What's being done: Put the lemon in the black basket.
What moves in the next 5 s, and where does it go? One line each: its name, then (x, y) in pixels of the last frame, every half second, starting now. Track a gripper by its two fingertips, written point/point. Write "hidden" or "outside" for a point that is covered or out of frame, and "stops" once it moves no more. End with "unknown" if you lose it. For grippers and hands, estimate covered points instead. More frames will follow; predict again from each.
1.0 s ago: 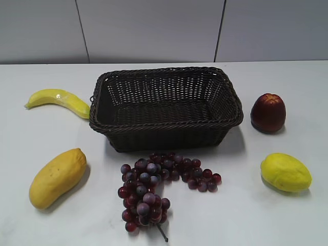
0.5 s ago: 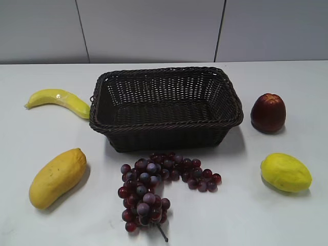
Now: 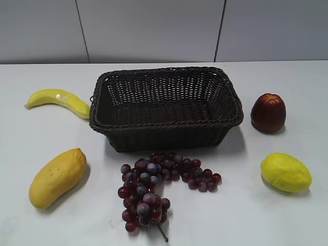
yellow lemon: (286, 172) (286, 172) (286, 172) (286, 172) (279, 111) (207, 89) (162, 97) (146, 108) (143, 110) stops
robot's right gripper: outside (291, 150)/(322, 132) (272, 170)/(296, 153) (269, 185)/(290, 170) (251, 115)/(276, 107) (176, 77)/(199, 69) (173, 93)/(196, 84) (218, 24)/(250, 15) (327, 73)/outside outside outside

